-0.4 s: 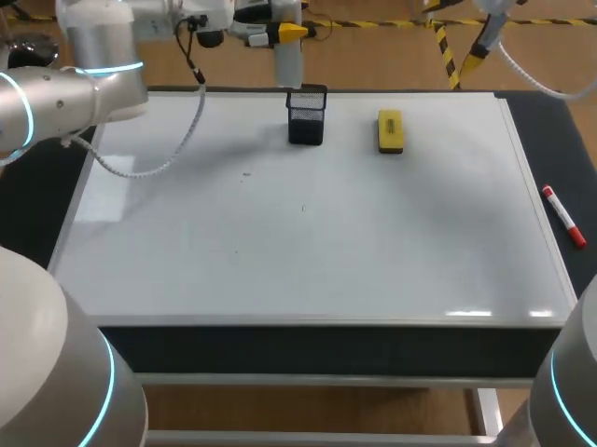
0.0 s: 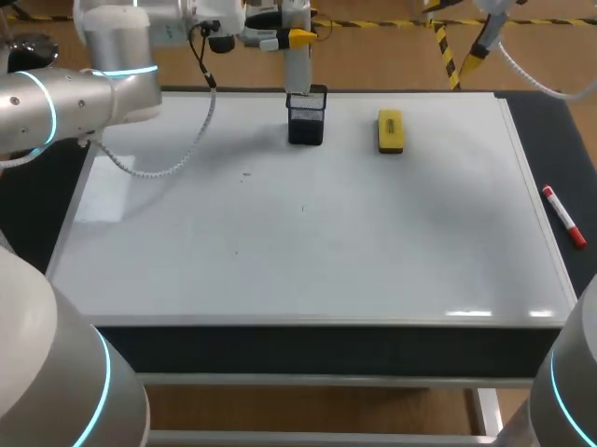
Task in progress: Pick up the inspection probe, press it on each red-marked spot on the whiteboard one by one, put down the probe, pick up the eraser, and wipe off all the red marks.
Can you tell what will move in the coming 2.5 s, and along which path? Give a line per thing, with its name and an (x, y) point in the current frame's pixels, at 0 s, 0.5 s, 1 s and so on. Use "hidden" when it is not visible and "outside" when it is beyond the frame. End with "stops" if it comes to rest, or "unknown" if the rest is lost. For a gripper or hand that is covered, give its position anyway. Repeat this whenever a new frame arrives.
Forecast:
gray cylindrical inspection probe: (297, 45) (301, 49) (304, 57) (306, 70) (305, 82) (305, 88)
robot's left gripper: (309, 22) (313, 26) (316, 33) (318, 48) (317, 62) (317, 67)

